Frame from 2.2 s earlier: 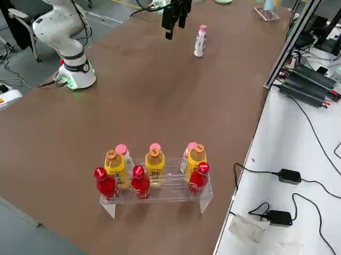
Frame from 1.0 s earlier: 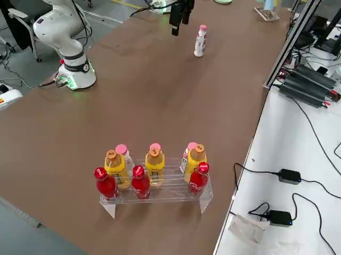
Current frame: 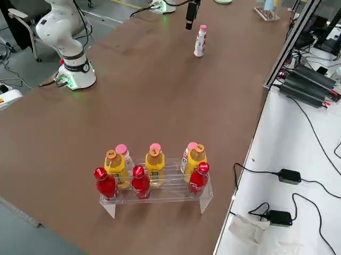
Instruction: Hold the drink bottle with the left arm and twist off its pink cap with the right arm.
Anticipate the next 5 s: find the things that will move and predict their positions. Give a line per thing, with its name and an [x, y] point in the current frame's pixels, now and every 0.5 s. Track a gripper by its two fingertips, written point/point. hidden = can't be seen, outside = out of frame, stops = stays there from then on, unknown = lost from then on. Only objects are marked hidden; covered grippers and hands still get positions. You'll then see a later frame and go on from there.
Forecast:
left gripper: [189, 29]/[194, 18] [190, 30]/[195, 20] [191, 32]/[195, 22] [196, 30]/[200, 21] [203, 28]/[206, 20] [201, 19]/[200, 10] [199, 15]/[197, 6] [200, 18]/[199, 10] [200, 22]/[201, 14] [202, 24]/[204, 17] [204, 26]/[205, 19]
right gripper: outside outside outside outside [229, 11]/[239, 12] [228, 17]/[239, 17] [227, 23]/[237, 23] [224, 29]/[234, 28] [222, 34]/[232, 32] [216, 39]/[227, 38] [211, 41]/[223, 41]

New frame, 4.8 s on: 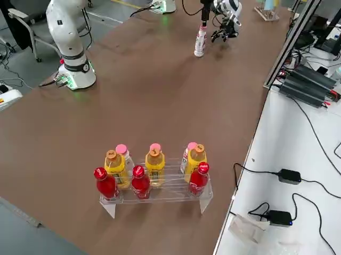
right gripper: [212, 41]/[224, 41] [209, 41]/[221, 41] [207, 40]/[218, 41] [205, 39]/[216, 42] [203, 39]/[214, 42] [201, 40]/[212, 43] [200, 41]/[211, 44] [199, 42]/[210, 45] [198, 42]/[209, 46] stops

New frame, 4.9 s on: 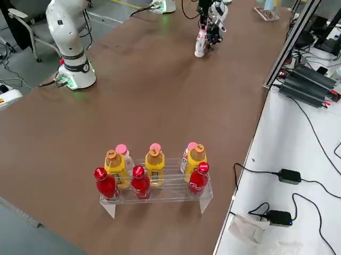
left gripper: [202, 29]/[204, 24] [203, 30]/[206, 24] [203, 30]/[205, 25] [203, 30]/[204, 25] [204, 30]/[203, 25] [205, 30]/[202, 26] [205, 29]/[202, 26] [206, 29]/[201, 26] [207, 28]/[201, 27] stops

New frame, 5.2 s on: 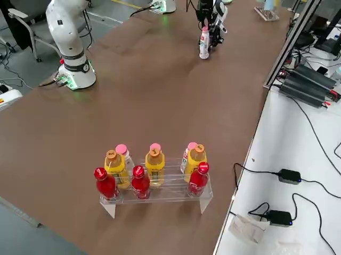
left gripper: [209, 27]/[202, 28] [210, 27]/[203, 28] [211, 28]/[204, 28] [212, 27]/[205, 28] [212, 27]/[205, 29] [212, 27]/[205, 29] [213, 27]/[206, 30] [216, 27]/[207, 30] [220, 29]/[208, 30] [225, 30]/[210, 29] [221, 26]/[208, 24]

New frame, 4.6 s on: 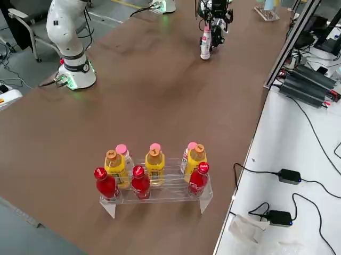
left gripper: [226, 30]/[210, 29] [219, 26]/[208, 23] [217, 25]/[208, 20] [217, 26]/[208, 19] [217, 28]/[209, 18] [216, 30]/[210, 23] [215, 32]/[210, 27] [214, 33]/[210, 28] stops

